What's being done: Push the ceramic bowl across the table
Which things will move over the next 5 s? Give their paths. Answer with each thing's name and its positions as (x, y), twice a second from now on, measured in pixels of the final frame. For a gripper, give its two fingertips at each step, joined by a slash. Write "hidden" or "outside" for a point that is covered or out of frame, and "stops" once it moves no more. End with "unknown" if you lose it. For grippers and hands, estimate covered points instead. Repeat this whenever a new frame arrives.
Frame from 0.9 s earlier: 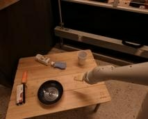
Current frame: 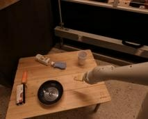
robot's right gripper: (74, 78)/(89, 81) (74, 78)/(89, 81) (74, 78)/(89, 81) (77, 77)/(85, 79) (80, 76)/(81, 76) (79, 75)/(80, 75) (77, 75)/(78, 75) (75, 80)/(76, 80) (71, 87)/(72, 87) (68, 95)/(68, 95) (62, 96)/(63, 96)

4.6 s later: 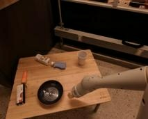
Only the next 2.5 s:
black ceramic bowl: (50, 93) (49, 92) (47, 91) (45, 90) (40, 88) (35, 85)
robot's right gripper: (67, 96)/(68, 95) (61, 97)/(62, 96) (60, 96)/(61, 95) (54, 93)/(55, 93) (49, 92)/(50, 91) (43, 89)/(44, 89)

